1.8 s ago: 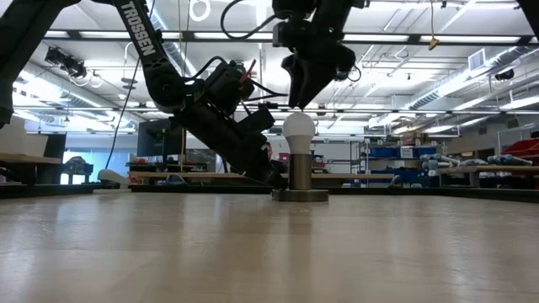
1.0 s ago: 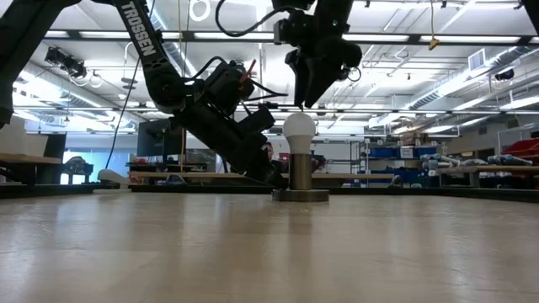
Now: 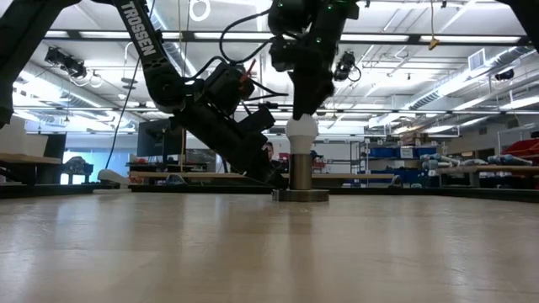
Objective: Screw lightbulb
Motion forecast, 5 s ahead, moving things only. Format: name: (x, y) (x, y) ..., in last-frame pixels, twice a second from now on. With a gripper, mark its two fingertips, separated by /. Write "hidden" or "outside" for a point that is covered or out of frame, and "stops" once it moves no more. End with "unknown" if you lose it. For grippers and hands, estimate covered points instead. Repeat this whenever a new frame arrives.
robot's right gripper: (297, 120)/(302, 125) (292, 104)/(296, 109) (303, 120)/(294, 123) (296, 130)/(306, 135) (292, 97)/(290, 102) (305, 124)/(290, 123) (300, 129)/(308, 136) (289, 94)/(292, 105) (310, 124)/(295, 123) (297, 122)/(304, 126) (290, 98)/(293, 102)

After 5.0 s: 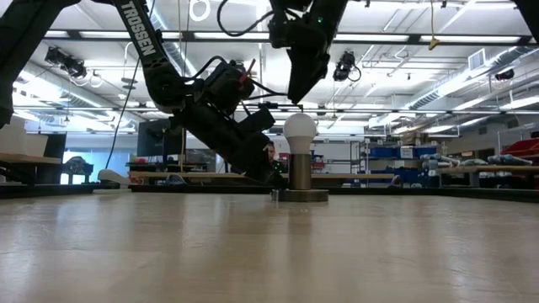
robot's left gripper: (285, 187)/(285, 187) (284, 187)/(284, 187) (284, 187)/(284, 187) (284, 187)/(284, 187) (276, 181)/(276, 181) (273, 184)/(273, 184) (270, 185)/(270, 185) (273, 184)/(273, 184) (271, 160)/(271, 160) (262, 150)/(262, 150) (269, 149)/(269, 149)
robot's right gripper: (290, 98)/(293, 102) (296, 96)/(294, 100) (297, 99)/(297, 99) (301, 97)/(301, 97) (301, 105)/(301, 105) (315, 117)/(315, 117) (331, 150)/(331, 150) (327, 143)/(327, 144) (322, 137)/(323, 137) (318, 129)/(318, 130) (306, 112)/(308, 116)

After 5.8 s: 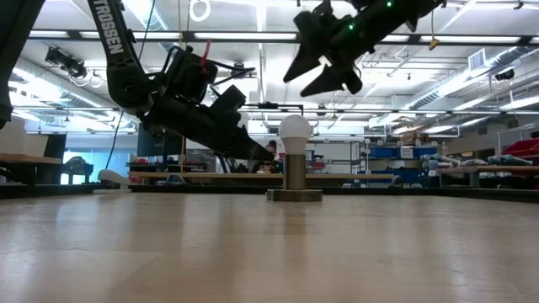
robot's left gripper: (273, 157)/(273, 157) (275, 163)/(275, 163) (281, 184)/(281, 184) (281, 184)/(281, 184) (280, 186)/(280, 186) stops
robot's right gripper: (285, 80)/(301, 94) (281, 107)/(298, 113) (282, 116)/(299, 119) (286, 122)/(303, 127) (290, 122)/(295, 126) (283, 105)/(303, 115) (287, 123)/(306, 129) (294, 124)/(292, 125) (283, 102)/(302, 111) (283, 123)/(303, 128) (290, 124)/(294, 126)

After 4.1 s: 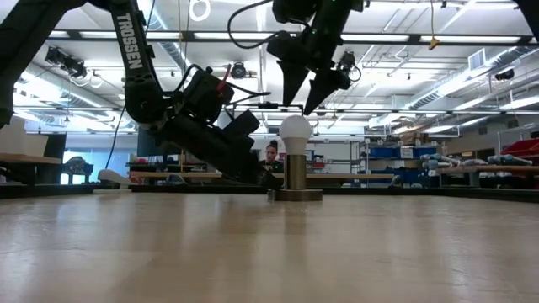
robot's right gripper: (285, 106)/(305, 114) (284, 125)/(304, 130) (289, 124)/(292, 125) (282, 105)/(299, 111) (287, 122)/(312, 128) (293, 123)/(296, 126) (285, 108)/(293, 114) (285, 121)/(307, 128) (290, 123)/(300, 127) (297, 121)/(298, 122) (279, 117)/(299, 123)

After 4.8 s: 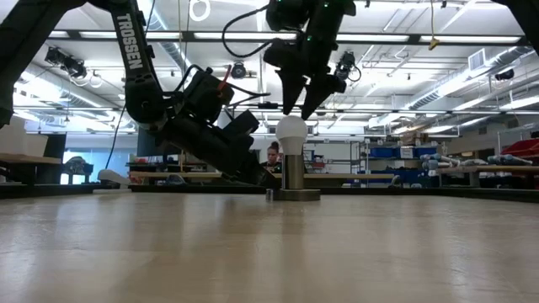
robot's right gripper: (286, 114)/(302, 119) (283, 122)/(299, 127) (282, 122)/(279, 121) (278, 109)/(293, 115) (285, 116)/(303, 121) (285, 123)/(299, 127) (291, 121)/(291, 122) (288, 110)/(300, 113) (278, 114)/(299, 119) (281, 121)/(302, 125) (288, 124)/(290, 123)

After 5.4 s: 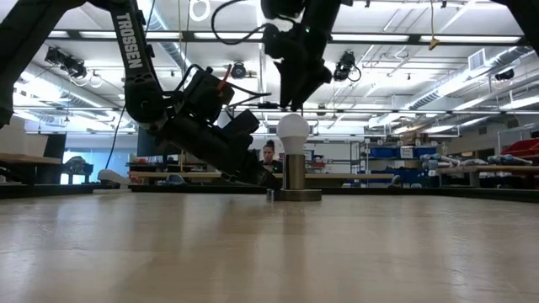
robot's right gripper: (283, 109)/(293, 111) (286, 120)/(306, 125) (285, 122)/(294, 125) (290, 105)/(294, 108) (287, 118)/(307, 124) (279, 118)/(303, 126) (281, 125)/(303, 131) (290, 122)/(293, 126) (273, 101)/(297, 111) (282, 121)/(309, 127) (295, 125)/(297, 127)

